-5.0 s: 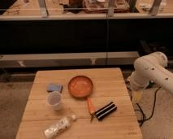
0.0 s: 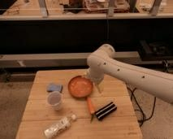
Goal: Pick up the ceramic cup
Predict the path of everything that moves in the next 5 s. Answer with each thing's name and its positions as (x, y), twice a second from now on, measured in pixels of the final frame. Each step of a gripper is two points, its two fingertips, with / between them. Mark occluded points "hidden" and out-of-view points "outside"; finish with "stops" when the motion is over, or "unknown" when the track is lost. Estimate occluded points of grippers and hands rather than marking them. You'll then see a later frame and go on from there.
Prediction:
robot's right gripper: (99, 91)/(83, 77) (93, 90)/(76, 78) (86, 91)/(69, 80) (80, 92)/(63, 82) (77, 94)/(60, 84) (74, 95)/(57, 86) (73, 97)/(56, 89) (73, 98)/(56, 91) (74, 96)/(56, 90) (76, 94)/(55, 90) (76, 102)/(56, 100)

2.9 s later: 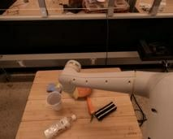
robot's right gripper: (74, 96)/(56, 88) (73, 97)/(56, 90) (74, 97)/(56, 90) (76, 93)/(55, 88) (77, 101)/(56, 98) (74, 102)/(53, 101) (72, 101)/(52, 99) (72, 99)/(52, 97) (72, 100)/(53, 98) stops

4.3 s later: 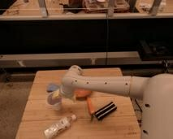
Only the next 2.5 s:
translucent white cup: (55, 101) (55, 101) (55, 101) (56, 100) (57, 98) (58, 94)
robot's right gripper: (72, 101)/(53, 99) (71, 101)/(53, 99) (70, 101)/(54, 99) (67, 101)/(57, 100) (64, 98)/(62, 97) (64, 94)/(63, 94)

